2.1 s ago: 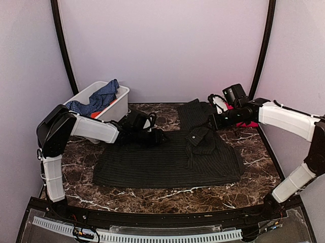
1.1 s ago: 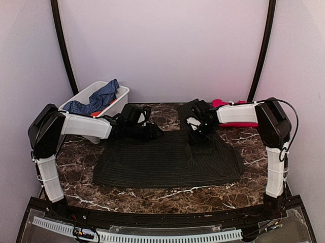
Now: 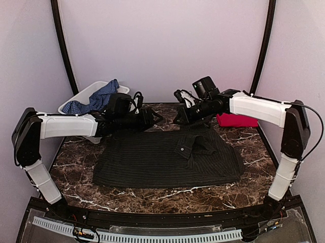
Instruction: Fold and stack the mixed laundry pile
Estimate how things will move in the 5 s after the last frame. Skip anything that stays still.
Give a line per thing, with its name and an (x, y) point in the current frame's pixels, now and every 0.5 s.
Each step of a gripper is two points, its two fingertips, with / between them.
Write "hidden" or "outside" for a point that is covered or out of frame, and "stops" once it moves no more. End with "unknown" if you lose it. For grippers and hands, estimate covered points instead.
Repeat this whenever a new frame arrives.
robot's left gripper: (153, 125)/(162, 119) (153, 140)/(162, 133) (154, 141)/(162, 134) (154, 141)/(162, 135) (155, 140)/(163, 133) (156, 137)/(163, 129) (159, 135)/(162, 131) (156, 129)/(157, 129) (131, 126)/(131, 126) (121, 148)/(122, 148) (112, 142)/(112, 142)
robot's right gripper: (174, 123)/(174, 123) (179, 143)/(184, 141) (182, 158)/(187, 155) (184, 155)/(184, 155) (173, 140)/(174, 140) (164, 137)/(164, 137) (158, 140)/(158, 140) (166, 129)/(176, 126) (194, 133)/(204, 132) (193, 145)/(201, 145) (193, 147)/(200, 146)

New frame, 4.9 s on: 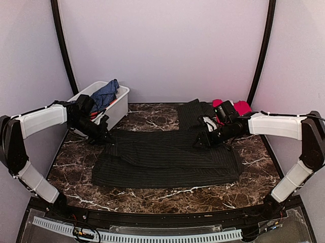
robot's left gripper: (115, 143)/(115, 143) (111, 147)/(111, 147) (116, 139)/(117, 138) (118, 137)/(118, 137) (118, 137)/(118, 137) (118, 135)/(118, 135) (118, 135)/(119, 135) (119, 135)/(119, 135) (115, 139)/(115, 139) (109, 154)/(109, 154) (104, 156)/(108, 154)
robot's right gripper: (193, 147)/(201, 146) (188, 155)/(196, 152) (182, 163)/(187, 158) (180, 165)/(186, 158) (184, 160)/(185, 159) (184, 162)/(188, 157) (189, 166)/(192, 162) (191, 160)/(191, 160) (188, 158)/(188, 158) (188, 174)/(188, 174) (187, 176)/(191, 170)

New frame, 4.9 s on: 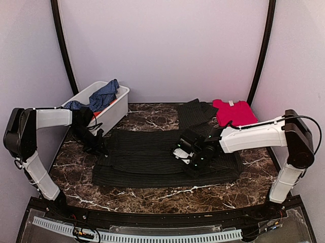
dark pinstriped shirt: (172, 155) (172, 155) (173, 157) (175, 161) (175, 163) (177, 168) (179, 171) stops
robot's left gripper: (105, 155)/(108, 154) (111, 144)/(117, 143) (114, 162)/(118, 163) (119, 183)/(122, 185) (126, 152)/(131, 153) (131, 166)/(135, 166) (128, 146)/(135, 146) (121, 129)/(128, 128) (119, 131)/(127, 131) (119, 134)/(127, 134) (119, 139)/(125, 140)
robot's right gripper: (188, 173)/(190, 171) (192, 158)/(197, 155) (204, 171)/(208, 170) (211, 181)/(218, 179) (200, 154)/(206, 153) (205, 169)/(210, 170) (210, 140)/(217, 141) (207, 127)/(212, 126) (208, 129)/(213, 128) (208, 128)/(208, 128) (208, 125)/(208, 125)

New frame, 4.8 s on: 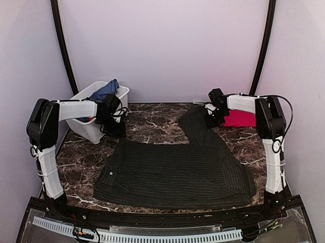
dark pinstriped shirt: (179, 171) (179, 171) (179, 170) (178, 170) (178, 169) (178, 170) (179, 175) (179, 177) stops
robot's left gripper: (119, 137)/(125, 137) (118, 141)/(126, 142) (123, 139)/(126, 140) (123, 135)/(124, 135) (118, 130)/(118, 130) (116, 138)/(116, 138) (113, 153)/(113, 154) (111, 163)/(112, 165) (116, 146)/(118, 151) (121, 164)/(123, 169) (125, 140)/(130, 150)
robot's right gripper: (208, 127)/(208, 127) (209, 125)/(209, 125) (208, 123)/(208, 123) (209, 117)/(209, 116) (213, 112)/(213, 112) (218, 125)/(218, 125) (221, 144)/(221, 144) (217, 166)/(217, 166) (215, 171)/(215, 171) (213, 181)/(214, 181) (210, 142)/(223, 144)

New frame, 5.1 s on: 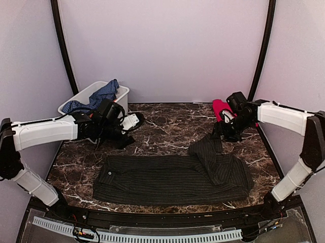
dark pinstriped shirt: (178, 178) (178, 178) (178, 176) (176, 179) (175, 181) (174, 179) (171, 173) (168, 168) stops
robot's left gripper: (128, 132)/(134, 142) (151, 158)/(156, 166) (151, 155)/(157, 163) (138, 117)/(153, 131) (151, 157)/(155, 182) (159, 170)/(161, 193) (144, 158)/(150, 171) (128, 148)/(138, 154) (128, 140)/(138, 146) (125, 135)/(137, 142) (119, 133)/(136, 141)
robot's right gripper: (210, 138)/(222, 141) (201, 143)/(210, 145) (201, 129)/(201, 129) (187, 147)/(187, 147) (186, 187)/(186, 187) (186, 187)/(186, 186) (192, 178)/(192, 178) (186, 163)/(186, 163) (188, 185)/(191, 178) (183, 160)/(192, 153) (174, 168)/(181, 165)

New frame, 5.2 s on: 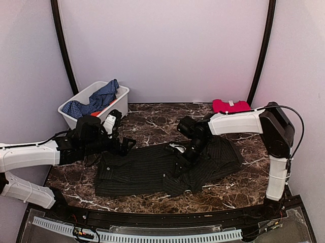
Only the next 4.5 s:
robot's left gripper: (118, 134)/(135, 141) (135, 139)/(147, 152) (154, 157)/(157, 177) (168, 155)/(170, 167) (179, 167)/(179, 168) (201, 178)/(201, 179) (226, 181)/(226, 182) (219, 160)/(219, 160) (157, 142)/(157, 143) (126, 144)/(126, 144)
robot's right gripper: (174, 177)/(179, 175) (176, 174)/(176, 174) (176, 161)/(176, 161) (177, 158)/(177, 158) (188, 149)/(195, 132) (192, 128)/(200, 124) (185, 141)/(187, 140) (185, 148)/(190, 147) (192, 126)/(199, 125) (193, 133)/(199, 133)

